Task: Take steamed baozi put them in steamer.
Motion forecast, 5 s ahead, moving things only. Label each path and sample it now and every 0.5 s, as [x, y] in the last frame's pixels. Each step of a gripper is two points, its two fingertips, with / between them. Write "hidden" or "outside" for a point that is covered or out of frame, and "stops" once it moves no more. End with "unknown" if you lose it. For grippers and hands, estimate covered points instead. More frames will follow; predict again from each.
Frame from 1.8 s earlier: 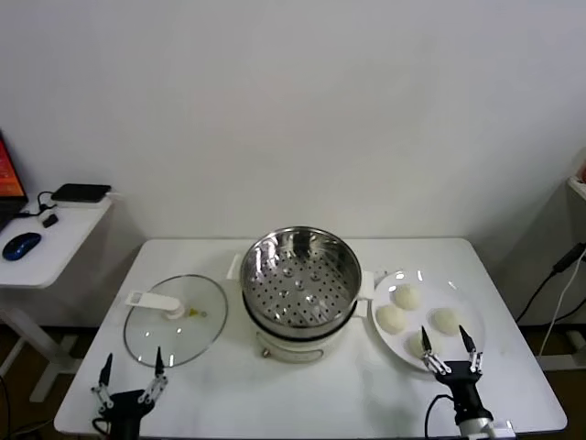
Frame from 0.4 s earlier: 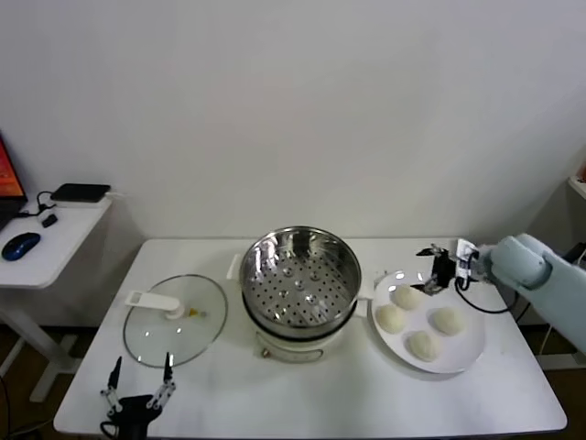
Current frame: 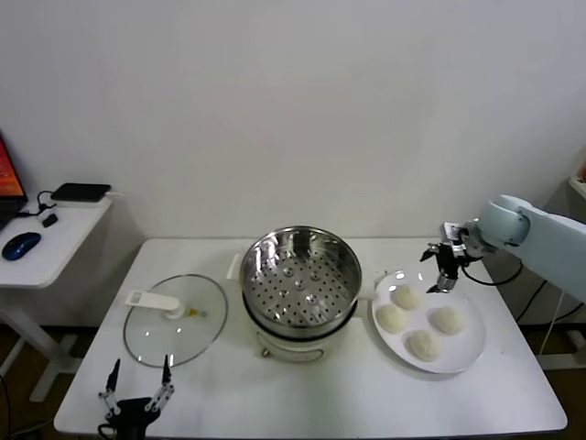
white baozi: [407, 297] [407, 297] [407, 297] [404, 295] [404, 292] [370, 250] [332, 219] [305, 240] [301, 255] [300, 259] [299, 259]
robot's right gripper: [426, 263]/[432, 294] [420, 272]/[428, 301] [409, 277]/[414, 305] [408, 281]/[411, 304] [407, 270]/[411, 290] [375, 212]/[385, 234] [312, 211]/[332, 229] [291, 236]/[315, 246] [290, 250]/[314, 257] [286, 247]/[315, 256] [298, 228]/[330, 240]

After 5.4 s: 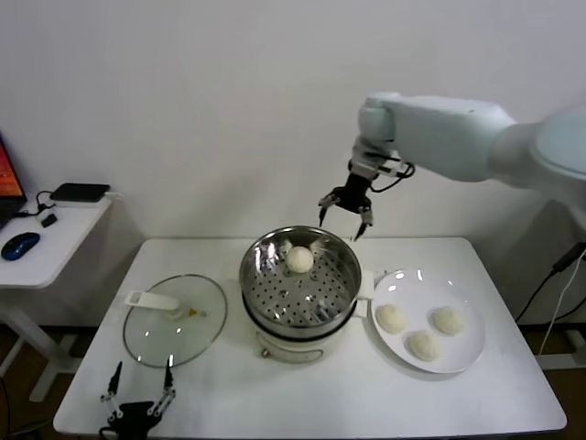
white baozi: [391, 318] [391, 318] [391, 318] [391, 318] [390, 317] [392, 309] [394, 301] [368, 278] [331, 250] [289, 262] [275, 275]
robot's right gripper: [334, 224]/[367, 242] [391, 246]/[409, 276] [399, 281]/[408, 311] [391, 294]/[397, 324] [389, 297]/[394, 327] [387, 301]/[392, 323] [391, 288]/[396, 308] [375, 250]/[382, 272] [319, 232]/[325, 254] [277, 250]/[282, 271] [269, 265]/[275, 286]

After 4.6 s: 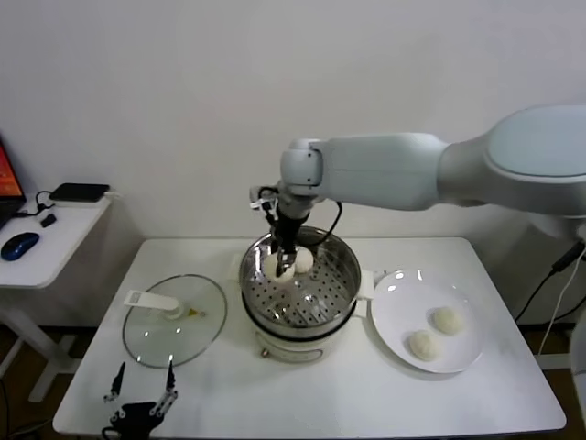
white baozi: [279, 268] [273, 277] [270, 281] stops
white baozi: [424, 345] [424, 345] [424, 345] [424, 345] [424, 345] [424, 345] [424, 344] [422, 342] [416, 315] [378, 269] [327, 269]
robot's right gripper: [272, 255]/[277, 277] [268, 265]/[273, 288] [286, 240]/[296, 270] [373, 242]/[388, 272] [419, 283]/[435, 315] [424, 316]/[438, 349] [425, 323]/[438, 356] [424, 326]/[433, 350] [419, 306]/[429, 327] [372, 231]/[389, 252] [310, 258]/[335, 272]

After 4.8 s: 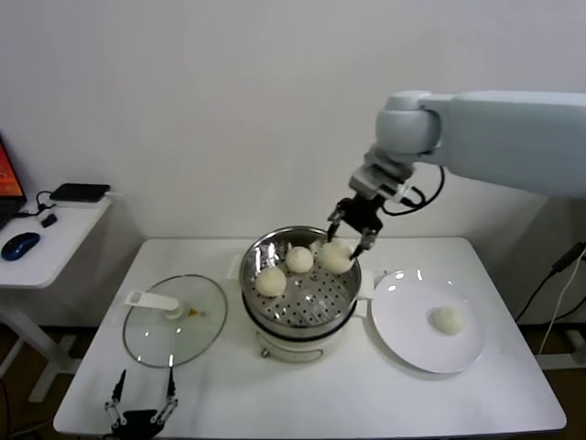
white baozi: [336, 258] [313, 285] [298, 303] [296, 306] stops
white baozi: [448, 320] [448, 320] [448, 320] [448, 320] [448, 320] [448, 320] [448, 320] [448, 320] [448, 319] [433, 297] [408, 260]
robot's right gripper: [326, 243]/[349, 260] [297, 275]/[322, 286] [284, 296]/[309, 305] [297, 274]/[331, 290] [382, 246]/[406, 274] [439, 270]/[455, 301] [451, 291]/[465, 321] [451, 298]/[464, 328] [449, 303]/[459, 326] [446, 292]/[454, 312] [415, 244]/[423, 265]

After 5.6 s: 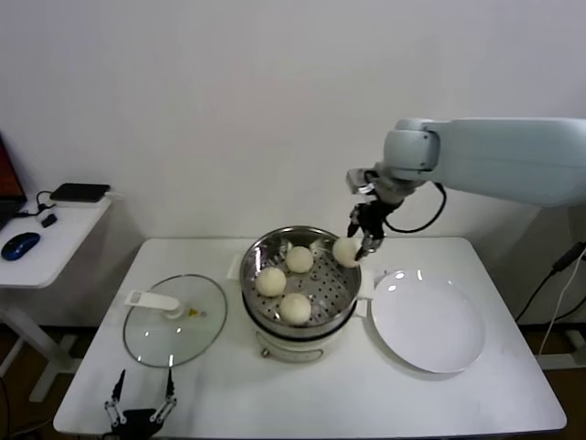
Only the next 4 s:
white baozi: [348, 251] [340, 263] [333, 275] [327, 284] stops
robot's right gripper: [352, 237]/[360, 258] [339, 257]/[346, 279] [330, 264]/[338, 290] [331, 228]/[335, 261] [335, 199]/[321, 231] [362, 197]/[333, 221] [410, 259]/[376, 271] [421, 327]/[385, 335] [423, 346]/[385, 353]

